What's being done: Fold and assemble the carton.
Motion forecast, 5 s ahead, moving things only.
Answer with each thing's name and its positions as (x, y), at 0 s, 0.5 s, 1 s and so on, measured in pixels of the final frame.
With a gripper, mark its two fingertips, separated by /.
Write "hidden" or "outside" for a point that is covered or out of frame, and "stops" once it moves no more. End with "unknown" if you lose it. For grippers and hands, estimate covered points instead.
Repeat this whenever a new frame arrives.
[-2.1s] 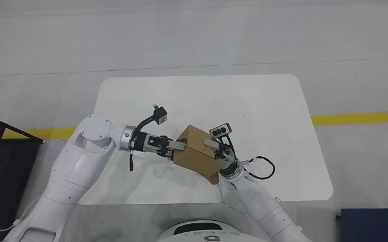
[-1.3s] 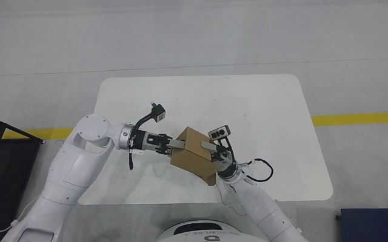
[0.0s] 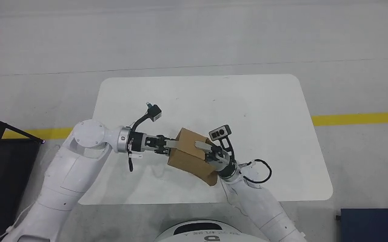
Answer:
brown cardboard carton: (193, 155) (192, 152) (190, 149) (190, 146) (194, 143) (198, 140) (201, 138) (201, 138) (199, 137) (196, 135) (199, 137)
robot's left gripper: (178, 149)/(183, 146) (165, 135)/(166, 129) (149, 123)/(143, 113) (136, 118)/(124, 104) stops
robot's right gripper: (194, 142)/(193, 142) (197, 140)/(197, 141) (196, 139)/(196, 139) (179, 149)/(179, 149) (188, 143)/(193, 142) (162, 129)/(196, 122) (201, 141)/(228, 145) (206, 146)/(213, 151) (197, 137)/(209, 145) (208, 138)/(208, 138) (199, 127)/(218, 136)

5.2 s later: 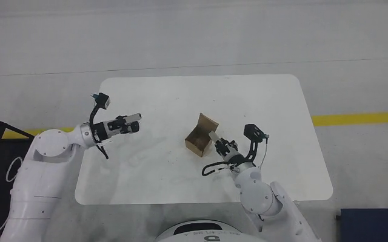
brown cardboard carton: (200, 138) (200, 138) (200, 138) (200, 138) (201, 138) (197, 141) (194, 141) (193, 140) stops
robot's left gripper: (138, 123)/(141, 116) (145, 120)/(170, 131) (161, 123)/(184, 138) (166, 124)/(188, 141) (159, 120)/(182, 134) (161, 123)/(183, 137) (167, 126)/(188, 139) (174, 129)/(188, 139) (175, 131)/(189, 141) (166, 121)/(188, 132) (166, 120)/(189, 135)
robot's right gripper: (210, 132)/(229, 144) (214, 144)/(225, 151) (205, 139)/(216, 146) (200, 139)/(211, 145) (209, 143)/(209, 143) (201, 142)/(214, 148) (204, 143)/(212, 148) (200, 145)/(209, 150) (200, 146)/(209, 151) (202, 146)/(211, 150) (207, 147)/(215, 151)

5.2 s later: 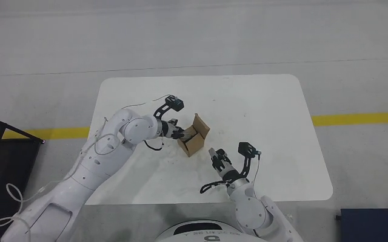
brown cardboard carton: (193, 138) (195, 134) (196, 136) (197, 139) (198, 140) (199, 141) (200, 142) (200, 142) stops
robot's left gripper: (174, 124)/(192, 137) (188, 129)/(188, 129) (181, 127)/(192, 132) (166, 107)/(190, 113) (180, 103)/(204, 112) (180, 113)/(202, 124) (178, 111)/(201, 126) (181, 118)/(202, 138) (181, 120)/(202, 139) stops
robot's right gripper: (209, 147)/(217, 152) (206, 143)/(216, 145) (202, 144)/(217, 144) (187, 159)/(205, 152) (204, 147)/(223, 145) (210, 142)/(232, 142) (214, 148)/(237, 146) (212, 149)/(230, 147) (210, 146)/(226, 144) (199, 149)/(217, 145) (200, 149)/(216, 146)

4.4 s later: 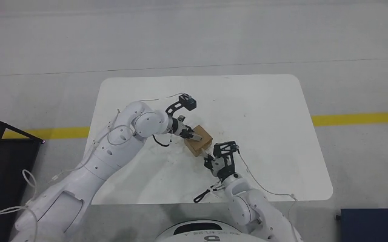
brown cardboard carton: (198, 140) (198, 140) (198, 140) (198, 140) (198, 140) (197, 139) (198, 136) (196, 138) (191, 140) (189, 143) (194, 145)
robot's left gripper: (181, 121)/(202, 140) (181, 122)/(201, 140) (182, 125)/(201, 144) (178, 119)/(199, 122) (178, 130)/(196, 125) (182, 134)/(200, 131) (184, 134)/(201, 131) (179, 128)/(196, 124) (173, 125)/(189, 120) (174, 129)/(189, 122) (178, 134)/(194, 125)
robot's right gripper: (198, 150)/(216, 146) (203, 145)/(219, 143) (205, 144)/(220, 142) (204, 147)/(217, 145) (194, 144)/(207, 142) (190, 140)/(204, 137) (188, 137)/(202, 135) (200, 135)/(200, 135) (199, 133)/(203, 134) (199, 142)/(223, 142) (200, 143)/(222, 141)

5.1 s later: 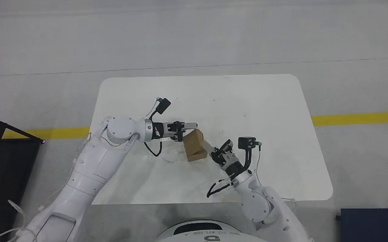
brown cardboard carton: (195, 145) (210, 147) (210, 147) (210, 147) (210, 147) (210, 147) (206, 146) (205, 145) stops
robot's left gripper: (182, 135)/(197, 125) (203, 129)/(220, 120) (184, 127)/(202, 130) (189, 139)/(207, 144) (189, 139)/(208, 145) (189, 140)/(207, 145) (187, 139)/(206, 144) (191, 136)/(204, 138) (194, 135)/(205, 137) (192, 137)/(206, 140) (191, 138)/(205, 142)
robot's right gripper: (202, 142)/(223, 141) (225, 144)/(242, 144) (224, 146)/(234, 147) (221, 147)/(231, 148) (216, 147)/(226, 147) (218, 145)/(228, 146) (214, 145)/(224, 146) (211, 145)/(221, 146) (207, 144)/(218, 145) (206, 146)/(218, 147) (206, 148)/(218, 150)

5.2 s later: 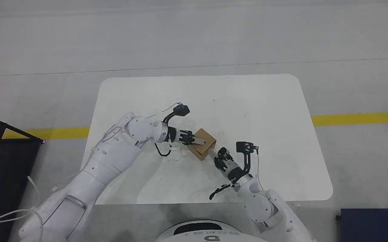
brown cardboard carton: (202, 144) (202, 144) (202, 145) (202, 145) (202, 144) (201, 144) (200, 144) (199, 144) (201, 142) (203, 140) (209, 133)
robot's left gripper: (191, 138)/(205, 143) (189, 136)/(206, 142) (188, 138)/(204, 143) (188, 137)/(204, 143) (187, 136)/(204, 142) (175, 115)/(191, 114) (157, 116)/(171, 113) (156, 116)/(169, 113) (154, 117)/(168, 113) stops
robot's right gripper: (207, 149)/(220, 150) (207, 149)/(222, 150) (207, 148)/(222, 150) (209, 144)/(226, 148) (211, 140)/(226, 144) (217, 134)/(217, 134) (206, 134)/(206, 134) (203, 135)/(203, 135) (192, 147)/(192, 147) (190, 152)/(190, 152) (185, 147)/(186, 147)

